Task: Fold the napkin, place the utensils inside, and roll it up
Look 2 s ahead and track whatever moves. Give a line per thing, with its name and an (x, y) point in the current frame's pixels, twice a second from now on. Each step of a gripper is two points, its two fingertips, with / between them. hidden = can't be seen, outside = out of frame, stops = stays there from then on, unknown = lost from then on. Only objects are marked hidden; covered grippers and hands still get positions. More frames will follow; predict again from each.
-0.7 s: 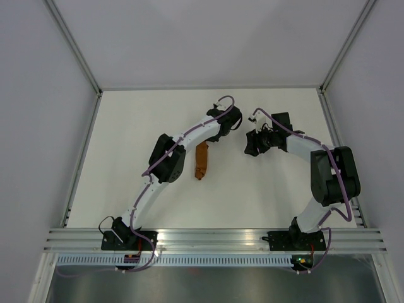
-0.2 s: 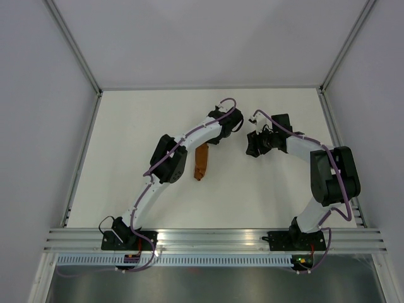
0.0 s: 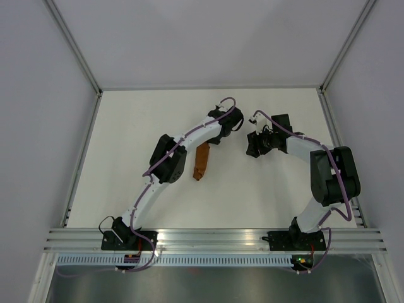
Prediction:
robot's left gripper: (200, 138)/(207, 141) (200, 136)/(209, 139) (201, 134)/(210, 136) (192, 128)/(203, 129) (166, 138)/(179, 138)
robot's right gripper: (247, 152)/(255, 147) (247, 153)/(255, 147) (247, 153)/(255, 147) (248, 153)/(256, 147) (262, 135)/(273, 130)

